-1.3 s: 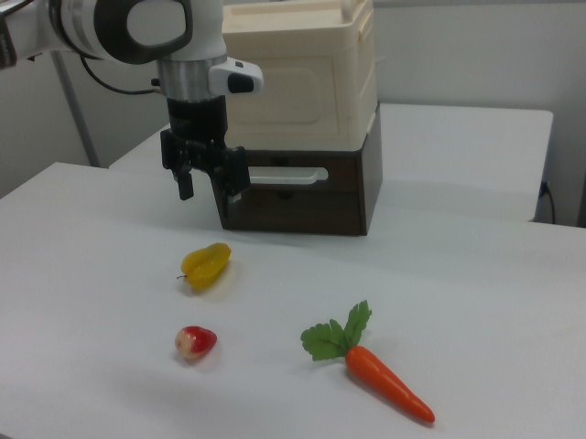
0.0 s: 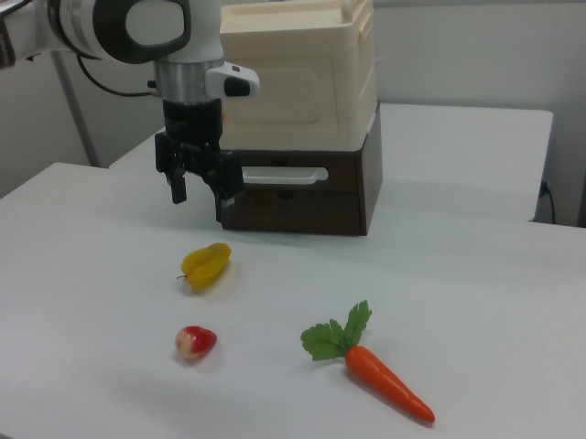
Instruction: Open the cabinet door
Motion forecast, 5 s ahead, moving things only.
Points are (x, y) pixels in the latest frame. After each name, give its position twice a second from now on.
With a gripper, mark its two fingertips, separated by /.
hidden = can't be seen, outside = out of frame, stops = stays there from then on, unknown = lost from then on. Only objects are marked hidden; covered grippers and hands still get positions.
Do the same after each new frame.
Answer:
gripper: (235, 217)/(195, 202) (233, 219)/(193, 204) (244, 201)/(206, 185) (250, 198)/(212, 182) (252, 177)/(214, 166) (245, 151)/(209, 145) (250, 137)/(216, 129) (250, 117)/(218, 109) (236, 116)/(215, 110) (231, 112)/(224, 110) (229, 115)/(222, 113)

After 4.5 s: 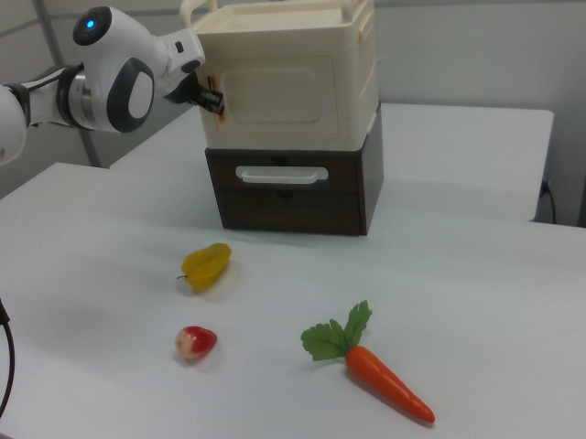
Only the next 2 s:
cream cabinet door: (271, 98) (270, 101) (269, 103) (286, 112) (304, 121)
gripper: (231, 112)/(224, 110) (229, 114)/(223, 113) (223, 127)/(216, 125) (236, 165)/(232, 163) (280, 200)/(249, 189)

